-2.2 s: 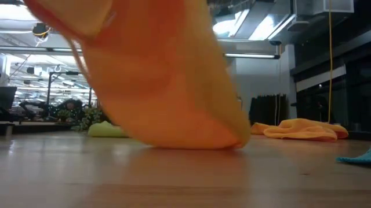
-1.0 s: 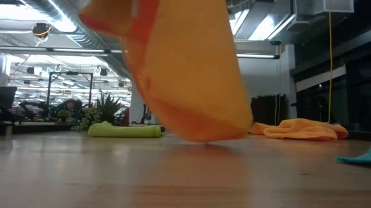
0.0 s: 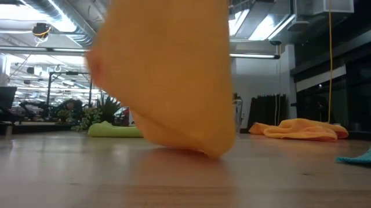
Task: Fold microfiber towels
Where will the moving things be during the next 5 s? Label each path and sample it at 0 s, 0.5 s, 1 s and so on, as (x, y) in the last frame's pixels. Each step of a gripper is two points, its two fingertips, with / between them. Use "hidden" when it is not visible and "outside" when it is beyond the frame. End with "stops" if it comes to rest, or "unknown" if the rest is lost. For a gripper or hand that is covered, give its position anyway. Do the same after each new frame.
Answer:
orange microfiber towel: (167, 64) (205, 73) (238, 82) (238, 90) (241, 90) (232, 90) (232, 88) (232, 87) (233, 87) (227, 86) (179, 63)
robot's left gripper: (140, 5)/(143, 3) (145, 20)/(146, 18) outside outside outside outside (134, 51)/(123, 29) (132, 63)/(120, 44) (147, 69)/(141, 57) (127, 65)/(127, 65) outside

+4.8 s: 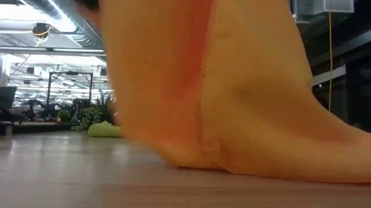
orange microfiber towel: (217, 84) (122, 32) (151, 50) (154, 66) (155, 113) (159, 125) (156, 130) (148, 136) (141, 142) stops
robot's left gripper: (99, 4)/(99, 4) outside outside outside (90, 19)/(90, 19) (97, 79)/(97, 79) (83, 88)/(83, 88) (38, 105)/(38, 105) (22, 109)/(12, 102) (27, 103)/(11, 88) (34, 102)/(19, 88)
robot's right gripper: outside outside outside outside (211, 33)/(211, 33) (214, 80)/(214, 80) (228, 101)/(228, 101) (249, 114)/(249, 113) (275, 125)/(267, 122) (254, 123)/(254, 121) (238, 128)/(240, 125)

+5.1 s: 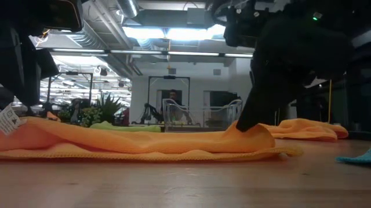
orange microfiber towel: (139, 143) (143, 144) (159, 146) (168, 147) (168, 147) (168, 147) (168, 147) (142, 149) (130, 159) stops
robot's left gripper: (34, 102)/(19, 88) (35, 102)/(20, 88) (35, 102)/(20, 89) (35, 102)/(19, 89) (59, 96)/(52, 82) (62, 97)/(53, 84) (20, 91)/outside outside outside outside outside
robot's right gripper: (240, 130)/(241, 127) (242, 122)/(242, 122) (302, 128)/(296, 127) outside (279, 125)/(273, 128) (232, 112)/(234, 114) (126, 92)/(137, 98) (6, 162)/(32, 161) outside (226, 92)/(218, 91) (285, 90)/(288, 95)

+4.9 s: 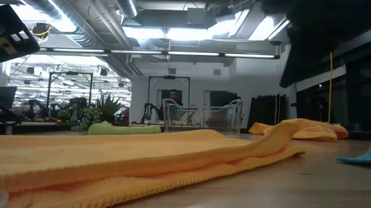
orange microfiber towel: (130, 159) (130, 159) (129, 153) (128, 148) (130, 147) (138, 152) (184, 157) (246, 161) (246, 161) (220, 161) (96, 155)
robot's left gripper: outside outside outside outside (5, 56)/outside (9, 54)/outside (9, 54)/outside (19, 47)/outside (25, 44)/outside stops
robot's right gripper: (285, 88)/(287, 87) (197, 84)/(203, 92) (198, 152)/(201, 149) (176, 135)/(178, 135) (143, 91)/(151, 95) (77, 148)/(91, 148) (178, 181)/(173, 179) (220, 33)/(215, 40) (191, 122)/(194, 120) (174, 153)/(179, 151) (89, 142)/(102, 140)

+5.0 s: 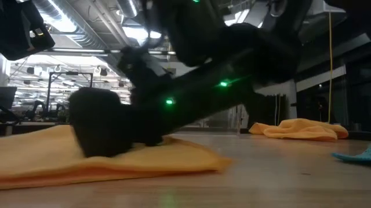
robot's left gripper: (24, 45)/outside (15, 41)/outside outside outside outside outside outside outside outside outside outside
robot's right gripper: (89, 142)/(102, 140) (102, 49)/(112, 51) (215, 64)/(205, 67) (257, 15)/(252, 21) (259, 14)/(257, 22) outside/(216, 4) (182, 38)/(176, 58) (185, 107)/(169, 115) (198, 183)/(180, 168) (207, 191)/(192, 178) (197, 182)/(196, 181)

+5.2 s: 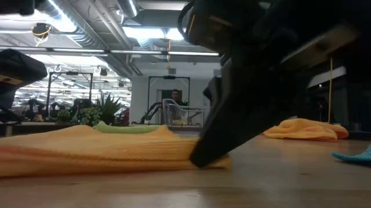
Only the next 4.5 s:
orange microfiber towel: (96, 151) (107, 96) (102, 111) (99, 130) (99, 134) (99, 136) (99, 139) (99, 139) (96, 141) (81, 155)
robot's left gripper: outside outside (19, 58)/(19, 58) (57, 108)/(57, 108) (67, 118)/(61, 122) (74, 84)/(62, 93) (29, 44)/(9, 46) outside (7, 8)/outside (6, 9)/outside
robot's right gripper: (205, 167)/(205, 167) outside (174, 65)/(174, 65) (169, 104)/(170, 104) (168, 112)/(169, 111) (164, 110)/(168, 108) (168, 76)/(175, 82) (99, 93)/(121, 100) (91, 133)/(116, 132) (51, 169)/(58, 166)

